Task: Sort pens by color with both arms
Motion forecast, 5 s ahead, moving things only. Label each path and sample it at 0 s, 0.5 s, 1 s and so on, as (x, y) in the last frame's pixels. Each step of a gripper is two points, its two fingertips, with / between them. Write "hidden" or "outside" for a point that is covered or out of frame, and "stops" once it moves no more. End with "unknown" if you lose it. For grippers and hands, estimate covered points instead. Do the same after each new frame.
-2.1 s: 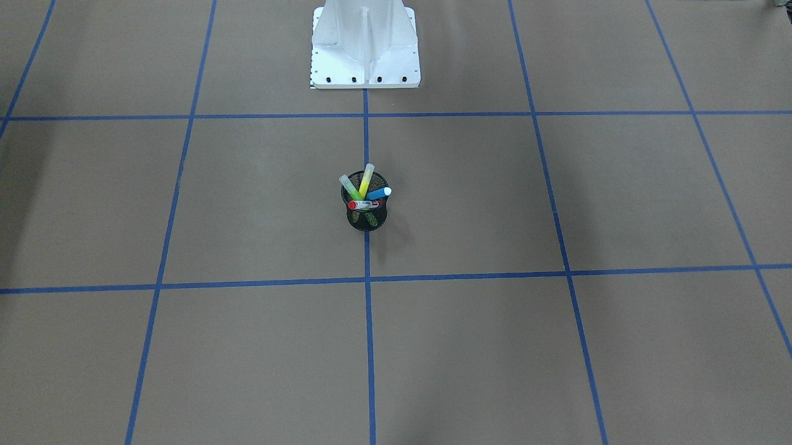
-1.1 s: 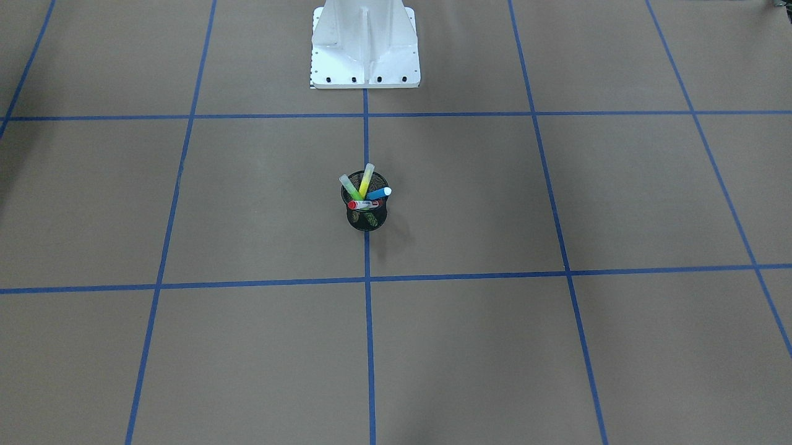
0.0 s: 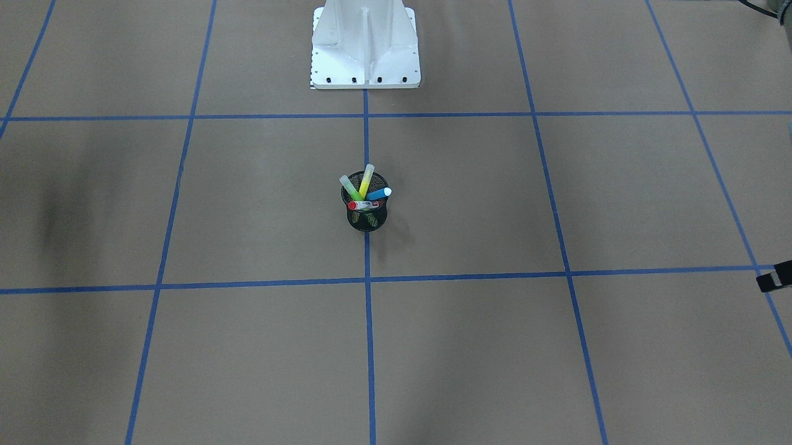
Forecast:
robot's left gripper: outside/(762, 285) (756, 272)/(709, 272) (764, 268)/(716, 270) (776, 272)/(728, 274) (785, 276)/(737, 280) stops
robot's right gripper: outside (97, 339)/(23, 358) (278, 254)/(222, 286) (359, 199)/(315, 233) (387, 197)/(354, 224) (401, 183)/(373, 207) (396, 179)/(372, 201) (395, 181)/(373, 200) (399, 186)/(380, 202) (397, 189)/(379, 204) (391, 195)/(384, 201)

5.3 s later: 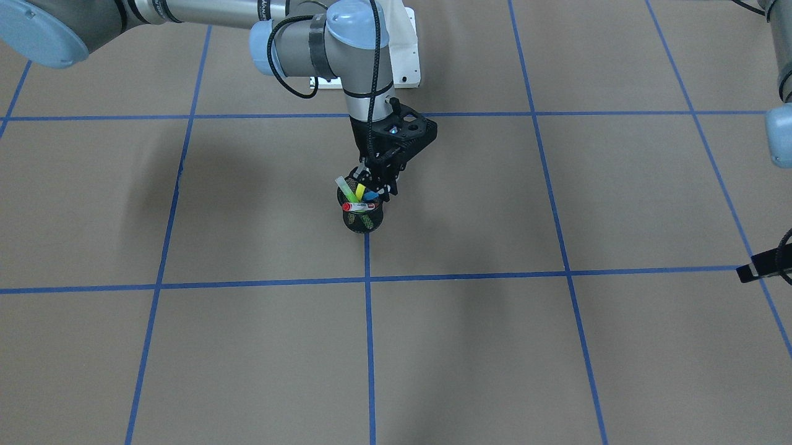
blue pen: (368, 199) (369, 201) (354, 207) (306, 221) (259, 234) (248, 242) (261, 247) (266, 256) (271, 265) (274, 274) (277, 282)
robot's left gripper: (791, 274)/(742, 276) (790, 273)/(740, 276) (785, 275)/(736, 280) (727, 250)/(679, 262) (615, 199)/(571, 217) (508, 176)/(471, 201) (424, 162)/(394, 192) (371, 184)/(347, 217) (358, 183)/(336, 213) (350, 184)/(332, 208) (350, 192)/(336, 210)
robot's right gripper: (392, 196)/(386, 201) (396, 199)/(389, 204) (403, 194)/(396, 199) (368, 213)/(359, 219) (262, 258)/(251, 260) (218, 284)/(209, 283) (263, 272)/(253, 271) (270, 280)/(261, 280) (273, 295)/(263, 295) (278, 297)/(258, 297) (266, 307)/(226, 306)

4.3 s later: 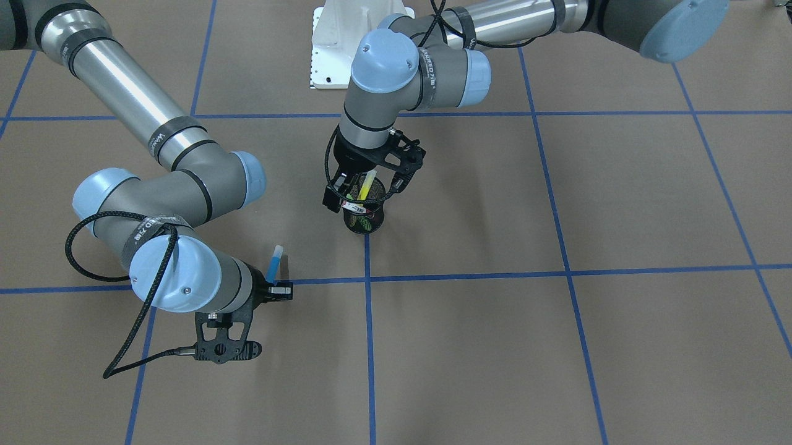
red and white marker: (355, 208) (355, 208) (356, 212) (359, 222) (358, 220) (351, 201) (326, 215) (295, 241) (286, 261) (295, 277) (304, 293)
green pen: (353, 204) (353, 204) (355, 207) (361, 215) stops
yellow pen: (363, 195) (363, 195) (364, 201) (368, 218) (370, 227) stops
black mesh pen cup: (363, 206) (363, 206) (363, 211) (364, 225) (365, 234) stops
robot's left gripper: (352, 182)/(333, 210) (348, 189)/(334, 208) (351, 196)/(339, 212) (350, 203)/(344, 211) (348, 203)/(343, 209) (340, 177)/(335, 183) (309, 139)/(301, 143) (284, 181)/(274, 183) (273, 234)/(262, 236) (286, 262)/(276, 262) (304, 261)/(294, 261)
robot's right gripper: (274, 296)/(264, 297) (284, 298)/(247, 298) (202, 330)/(158, 322) (63, 372)/(14, 350) outside outside outside outside outside outside outside

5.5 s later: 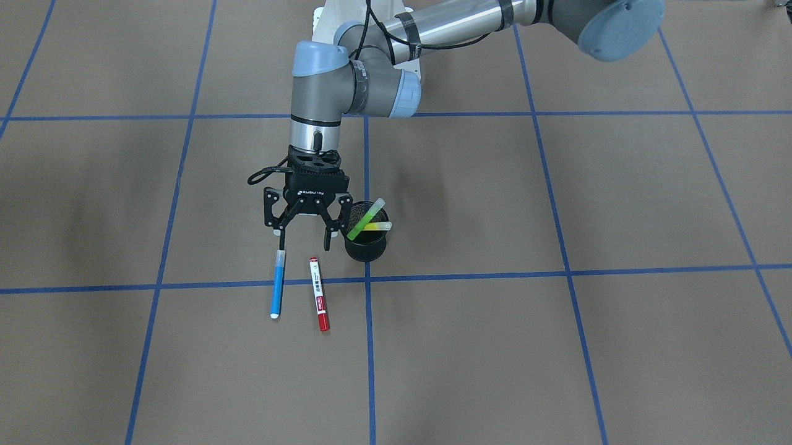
robot's left gripper: (321, 252)/(285, 251) (334, 220)/(280, 213) (443, 188)/(388, 184) (529, 181)/(479, 183) (608, 188)/(561, 195) (675, 198)/(628, 207) (712, 202)/(664, 210) (741, 214)/(694, 217) (743, 230)/(700, 231) (742, 227)/(701, 227) (743, 224)/(702, 223)
robot's right gripper: outside outside outside outside (29, 276)/outside (180, 241)/(118, 238) (306, 198)/(250, 211) (372, 159)/(325, 178) (378, 156)/(339, 173) (385, 169)/(346, 187) (405, 184)/(368, 204)

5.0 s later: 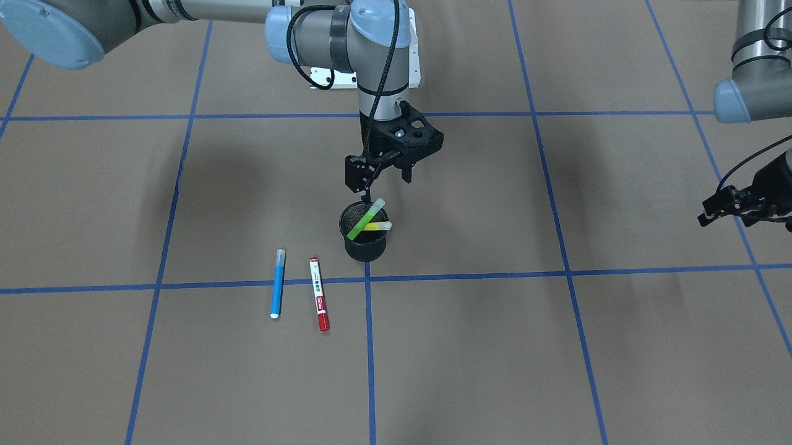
robot's left gripper: (743, 224)/(702, 223) (743, 224)/(702, 223) (743, 223)/(701, 223) (742, 218)/(701, 217) (742, 217)/(702, 216) (742, 217)/(702, 215) (742, 217)/(701, 215) (743, 216)/(702, 215) (743, 216)/(702, 214) (742, 214)/(701, 213) (720, 216)/(681, 220)
robot's right gripper: (405, 183)/(368, 203) (407, 189)/(370, 209) (396, 199)/(363, 216) (394, 201)/(364, 217) (390, 203)/(364, 217) (388, 204)/(365, 217) (387, 205)/(366, 217) (384, 208)/(368, 217) (382, 211)/(370, 218) (380, 214)/(373, 218) (374, 213)/(367, 217)

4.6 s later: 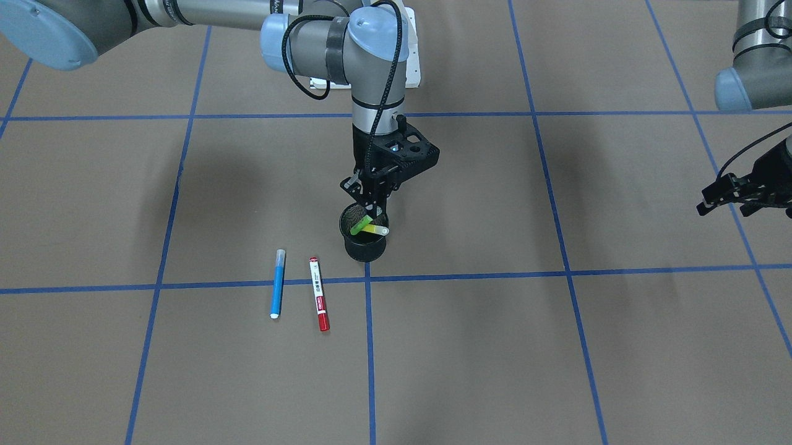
green pen: (366, 219) (357, 222) (347, 225) (302, 242) (223, 273) (147, 302) (194, 288) (226, 279) (230, 278) (252, 282) (275, 285)
robot's left gripper: (740, 214)/(700, 213) (716, 217)/(677, 221) (635, 206)/(595, 222) (540, 193)/(501, 216) (462, 208)/(422, 237) (406, 219)/(365, 246) (384, 228)/(357, 242) (387, 228)/(362, 239) (384, 228)/(363, 236) (377, 232)/(369, 235) (370, 224)/(362, 227)
robot's right gripper: (380, 214)/(373, 218) (373, 212)/(365, 216) (378, 204)/(369, 209) (280, 245)/(265, 249) (140, 292)/(127, 290) (121, 325)/(111, 320) (193, 311)/(182, 308) (214, 304)/(203, 302) (219, 303)/(209, 303) (236, 309)/(225, 310) (273, 305)/(262, 307)

